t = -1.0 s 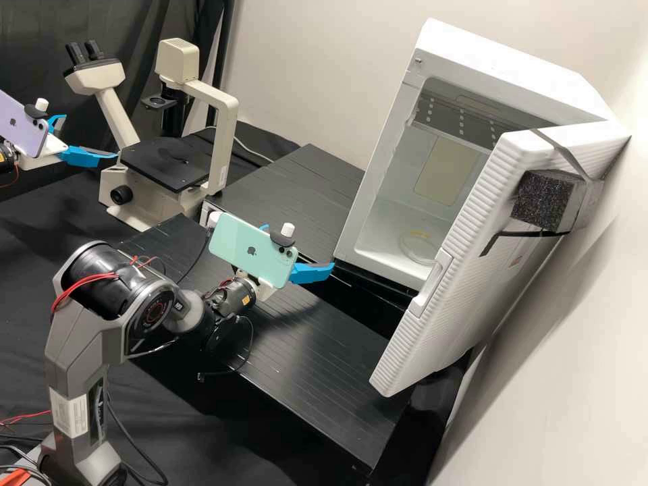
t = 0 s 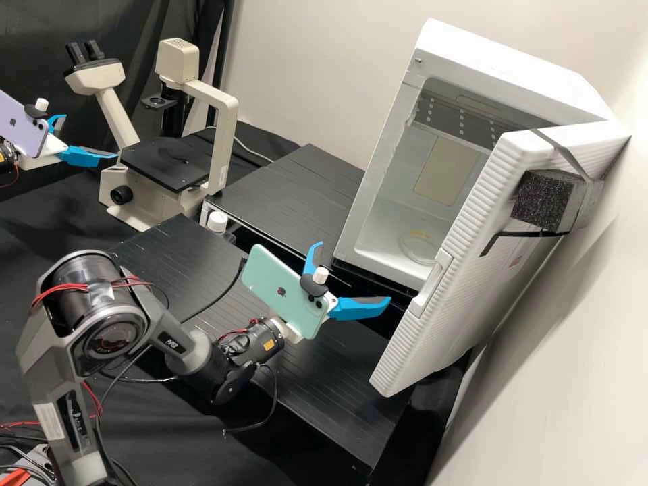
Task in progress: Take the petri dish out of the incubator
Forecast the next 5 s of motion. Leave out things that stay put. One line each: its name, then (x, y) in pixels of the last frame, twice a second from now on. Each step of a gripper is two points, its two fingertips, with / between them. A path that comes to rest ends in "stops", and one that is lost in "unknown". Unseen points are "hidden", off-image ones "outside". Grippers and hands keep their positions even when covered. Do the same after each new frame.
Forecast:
robot's right gripper: (388, 304)/(321, 248) (431, 294)/(365, 242) (451, 279)/(385, 229) (452, 286)/(388, 239) (459, 271)/(393, 226) (452, 268)/(386, 227) (454, 270)/(387, 232) (456, 272)/(390, 236) (456, 274)/(391, 237) (445, 263)/(407, 242) (448, 266)/(410, 244)

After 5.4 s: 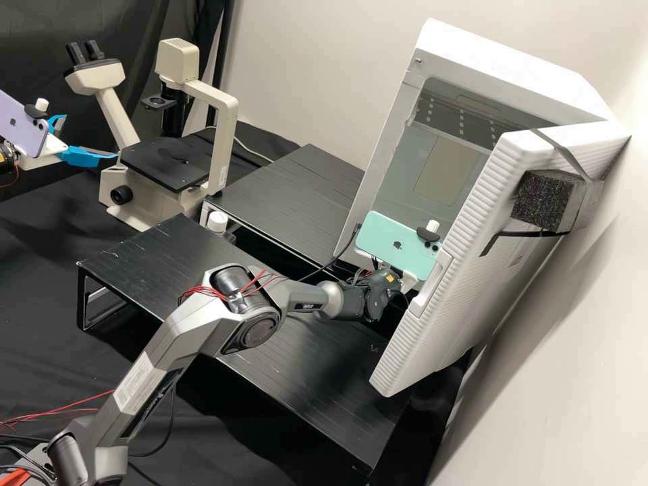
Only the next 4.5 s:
clear petri dish: hidden hidden hidden hidden (369, 267) (333, 275) (284, 286) (275, 288) stops
robot's right gripper: (448, 267)/(411, 244) (449, 267)/(411, 244) (451, 266)/(413, 242) (454, 257)/(414, 233) (415, 276)/(374, 248) (347, 299)/(304, 272) (308, 299)/(265, 276) (300, 299)/(256, 278) (309, 311)/(233, 275) (305, 311)/(228, 278)

